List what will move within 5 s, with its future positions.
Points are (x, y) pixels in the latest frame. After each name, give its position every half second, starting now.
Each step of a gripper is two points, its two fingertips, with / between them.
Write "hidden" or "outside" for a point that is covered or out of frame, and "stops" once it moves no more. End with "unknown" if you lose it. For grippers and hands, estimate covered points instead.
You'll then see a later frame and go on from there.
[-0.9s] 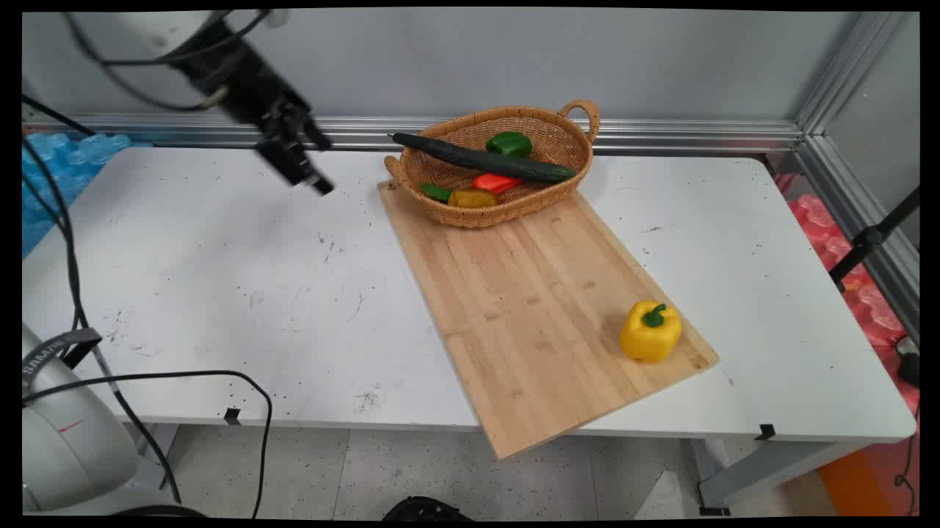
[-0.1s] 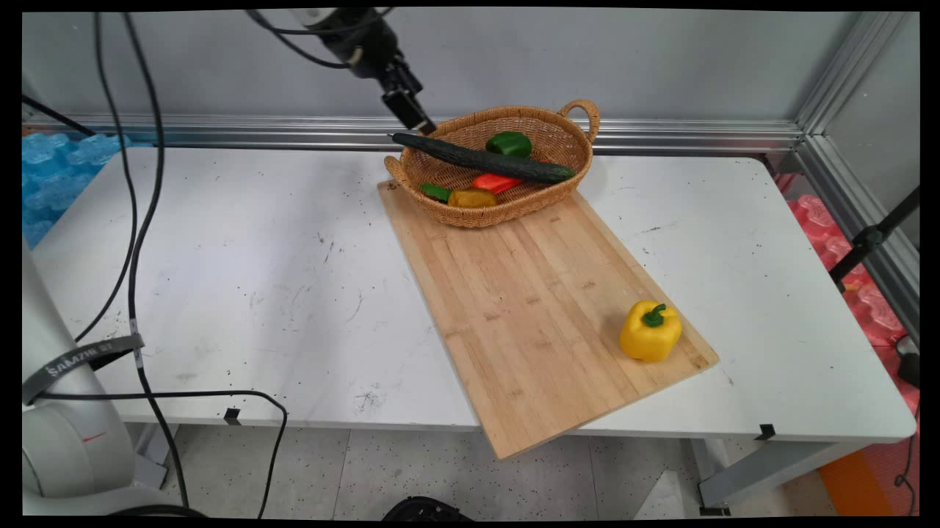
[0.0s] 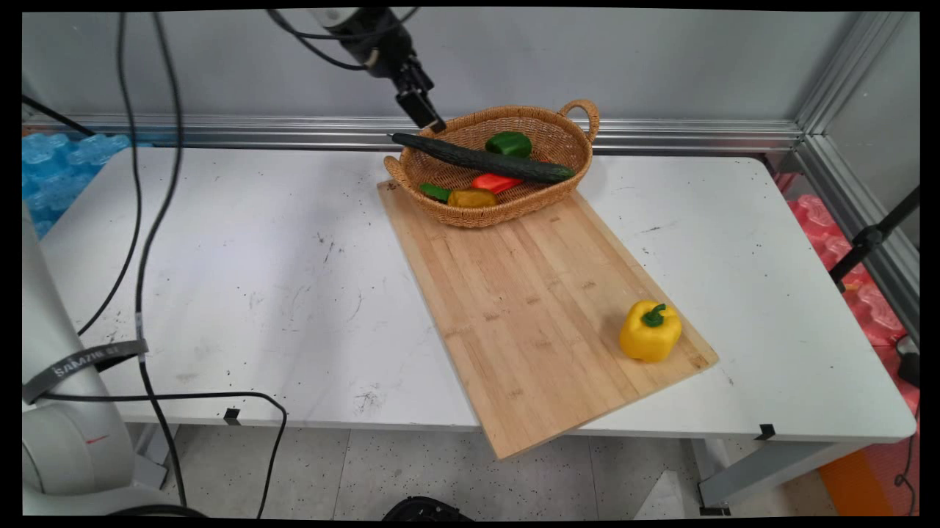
long green cucumber: (483, 160) (483, 160) (483, 160) (483, 160) (482, 160) (493, 132) (499, 135) (506, 140) (523, 174) (543, 215) (560, 253)
black robot gripper: (441, 129)/(429, 98) (454, 144)/(450, 113) (457, 166)/(458, 138) (465, 171)/(469, 150) (464, 167)/(470, 151) (472, 140)/(480, 124) (479, 144)/(484, 126) (486, 150)/(488, 130) (506, 186)/(506, 164) (529, 229)/(528, 206) (551, 269)/(546, 246)

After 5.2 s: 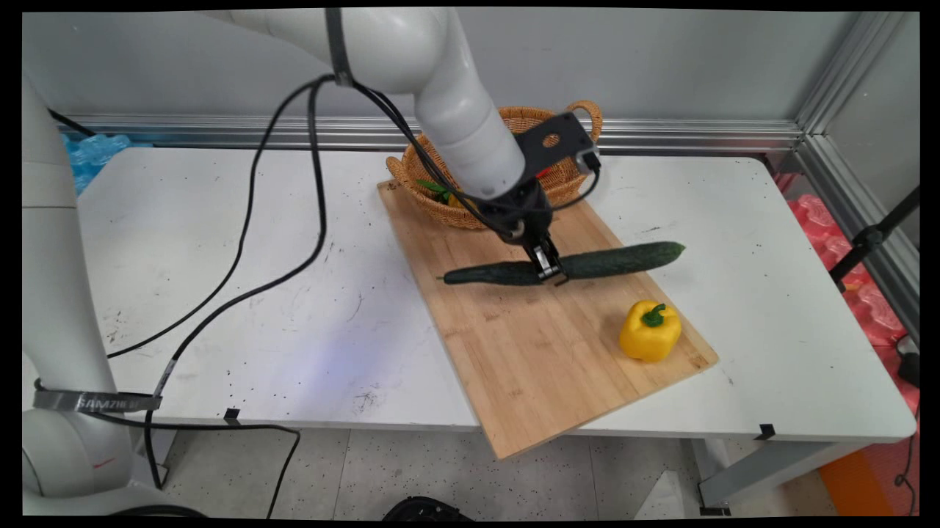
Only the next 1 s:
long green cucumber: (566, 267) (564, 287) (546, 293)
black robot gripper: (558, 283)/(552, 260) (560, 306)/(553, 279) (555, 327)/(542, 280)

